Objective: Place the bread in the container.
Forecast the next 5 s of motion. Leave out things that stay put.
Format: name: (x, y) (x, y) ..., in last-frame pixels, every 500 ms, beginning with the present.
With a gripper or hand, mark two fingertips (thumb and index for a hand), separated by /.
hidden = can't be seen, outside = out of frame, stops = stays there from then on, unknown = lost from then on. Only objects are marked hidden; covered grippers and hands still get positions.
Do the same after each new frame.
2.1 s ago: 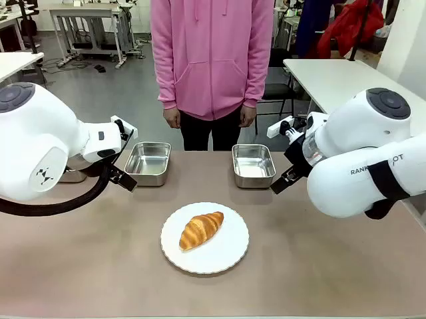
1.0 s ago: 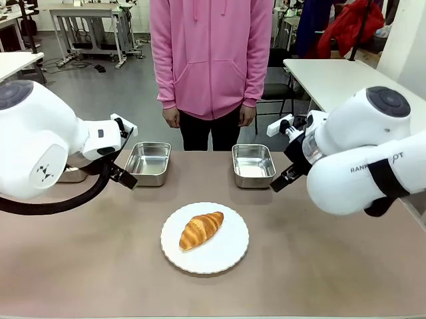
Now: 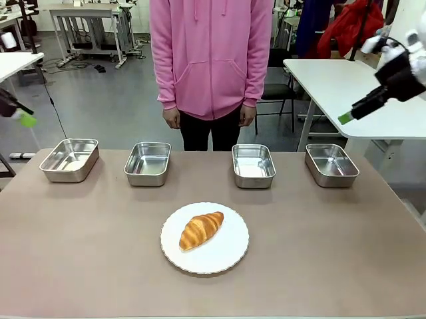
robot's left gripper: (34, 127)/(34, 117) (12, 131)/(18, 118) (4, 130)/(9, 118) outside outside stops
robot's right gripper: (355, 110)/(342, 121) (362, 114)/(353, 124) (369, 111)/(360, 120) (395, 105)/(390, 113) (405, 103)/(401, 110) stops

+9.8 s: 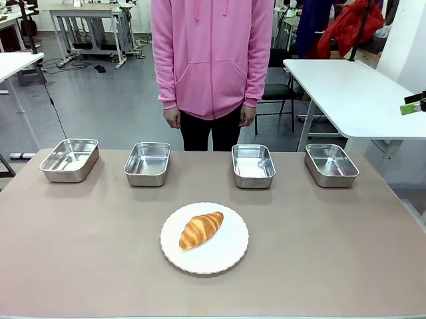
hand on the right: (240, 126)/(244, 126) (240, 125)/(244, 126) (240, 125)/(244, 126) (240, 125)/(244, 126) (240, 125)/(244, 126) (240, 126)/(244, 126) (239, 125)/(243, 126) (239, 125)/(243, 126) (239, 125)/(243, 126) (242, 128)/(251, 134) (244, 134)/(253, 142)

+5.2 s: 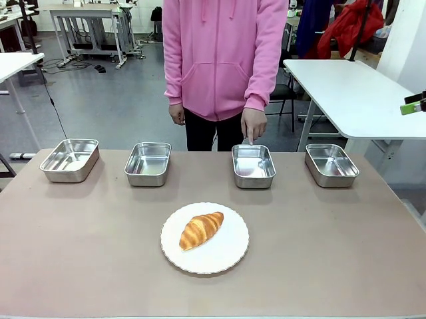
hand on the left: (184, 123)/(181, 124) (193, 125)/(190, 126) (191, 126)/(188, 128) (179, 126)/(176, 127) (172, 127)/(169, 128) stops
robot's right gripper: (406, 103)/(402, 109) (406, 103)/(402, 109) (406, 103)/(402, 109) (392, 98)/(387, 105) (317, 93)/(305, 100) (269, 133)/(257, 142) (269, 133)/(257, 143) (226, 166)/(226, 186) (205, 191)/(215, 210) (200, 194)/(210, 214) (201, 213)/(217, 235)

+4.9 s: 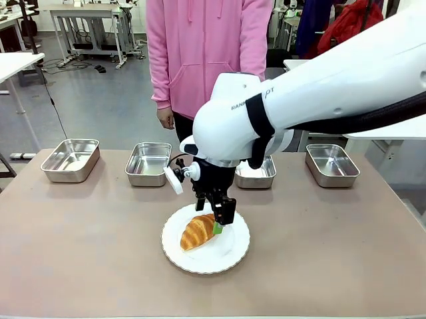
golden croissant: (201, 231) (201, 231) (201, 231) (200, 231) (205, 206) (210, 181) (219, 155) (236, 148) (233, 148) (247, 144) (264, 145)
robot's right gripper: (200, 212)/(215, 234) (194, 212)/(211, 234) (194, 223)/(213, 244) (194, 228)/(207, 242) (194, 227)/(205, 239) (193, 214)/(202, 227) (218, 154)/(218, 168) (241, 149)/(231, 157) (236, 149)/(226, 158) (251, 144)/(235, 148) (273, 147)/(257, 150)

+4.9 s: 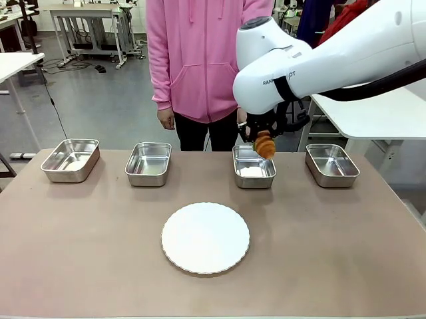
golden croissant: (264, 144) (261, 151) (257, 156) (252, 165) stops
hand on the right: (244, 136)/(251, 145) (244, 136)/(251, 145) (244, 136)/(251, 145) (244, 136)/(251, 145) (244, 136)/(251, 145) (244, 136)/(251, 144) (246, 129)/(255, 135) (241, 120)/(245, 122) stops
robot's right gripper: (270, 146)/(254, 149) (269, 154)/(254, 156) (263, 159)/(246, 160) (266, 154)/(240, 156) (262, 151)/(235, 152) (264, 152)/(238, 154) (262, 146)/(235, 147) (280, 149)/(248, 152) (307, 181)/(272, 179) stops

